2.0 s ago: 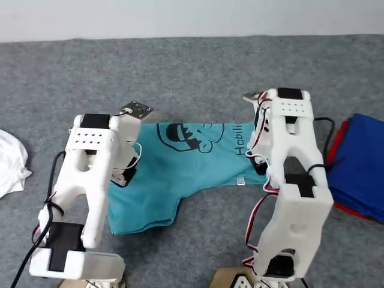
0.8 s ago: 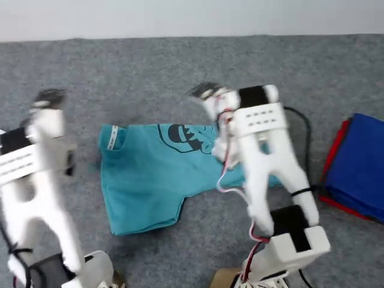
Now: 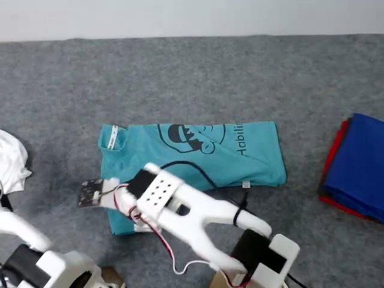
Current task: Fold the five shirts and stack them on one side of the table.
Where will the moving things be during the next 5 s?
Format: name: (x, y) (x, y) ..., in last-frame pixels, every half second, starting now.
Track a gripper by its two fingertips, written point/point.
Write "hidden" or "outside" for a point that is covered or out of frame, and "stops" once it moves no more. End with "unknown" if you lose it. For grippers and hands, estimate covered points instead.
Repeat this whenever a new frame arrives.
teal printed T-shirt: (183, 167) (183, 167) (183, 165) (187, 160) (192, 155) stops
right gripper: (150, 228)/(155, 212) (142, 232)/(145, 218) (139, 218)/(140, 214) (138, 191)/(140, 186) (146, 152)/(149, 148) (146, 150)/(150, 144) (144, 152)/(149, 145) (155, 140)/(164, 132) (193, 125)/(206, 119) (237, 129)/(253, 126) (252, 146)/(271, 145)

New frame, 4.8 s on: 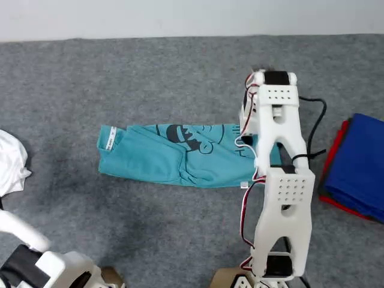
teal printed T-shirt: (192, 155) (192, 155) (194, 155) (226, 150) (209, 149) (184, 151) (179, 152) (179, 154) (179, 155) stops
right gripper: (252, 142)/(270, 140) (253, 152)/(274, 152) (266, 149)/(271, 149) (296, 136)/(301, 138) (241, 121)/(246, 119) (170, 133)/(173, 130) (151, 147)/(154, 143) (145, 155)/(149, 151) (139, 164)/(143, 159) (133, 172)/(138, 167) (159, 158)/(164, 154)

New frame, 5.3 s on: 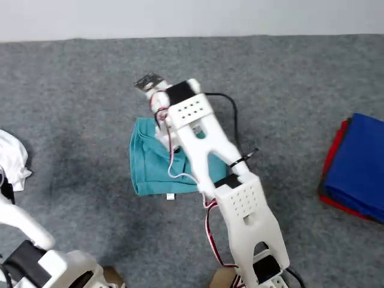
right gripper: (175, 150)/(180, 146) (159, 155)/(164, 150) (157, 160)/(162, 156) (147, 174)/(151, 169) (136, 187)/(141, 182) (150, 173)/(155, 168) (182, 153)/(187, 149) (210, 167)/(215, 164) (198, 138)/(206, 133) (190, 150)/(205, 144) (192, 156)/(203, 153)

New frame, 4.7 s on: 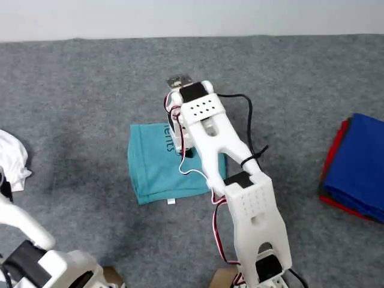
teal printed T-shirt: (177, 160) (178, 160) (196, 153) (235, 149) (235, 136) (235, 130) stops
left gripper: (1, 196)/(7, 199) (3, 198)/(10, 201) (3, 198)/(10, 201) (3, 198)/(10, 201) (3, 198)/(10, 201) (6, 194)/(13, 197) (8, 191)/(15, 194) stops
right gripper: (187, 154)/(205, 148) (196, 158)/(202, 155) (220, 143)/(225, 140) (264, 133)/(269, 130) (258, 117)/(263, 113) (237, 112)/(246, 108) (206, 124)/(217, 120) (200, 125)/(213, 121) (211, 116)/(230, 118) (224, 117)/(249, 124) (234, 127)/(255, 132)

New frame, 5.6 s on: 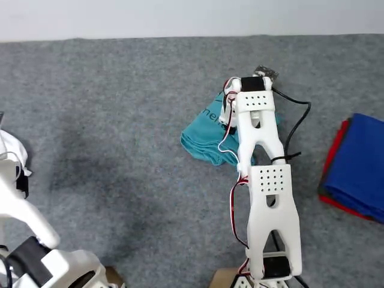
teal printed T-shirt: (232, 128) (232, 127) (266, 139) (318, 126) (342, 137) (359, 150) (370, 155) (373, 156) (373, 156) (375, 159) (375, 160)
right gripper: (236, 132)/(244, 134) (239, 128)/(245, 128) (266, 125)/(272, 125) (324, 119)/(329, 121) (354, 129)/(359, 131) outside outside outside outside outside outside

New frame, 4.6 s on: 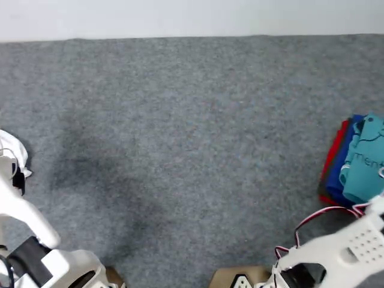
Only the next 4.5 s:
left gripper: (9, 188)/(17, 191) (9, 188)/(17, 191) (9, 188)/(17, 191) (9, 188)/(17, 191) (9, 188)/(17, 191) (9, 188)/(17, 191) (9, 188)/(17, 191) (9, 188)/(17, 191) (8, 185)/(16, 188) (7, 181)/(14, 184)
right gripper: outside outside outside outside outside (367, 174)/(374, 176) (361, 175)/(368, 177) (359, 173)/(366, 175) (351, 157)/(357, 159) (339, 145)/(346, 148)

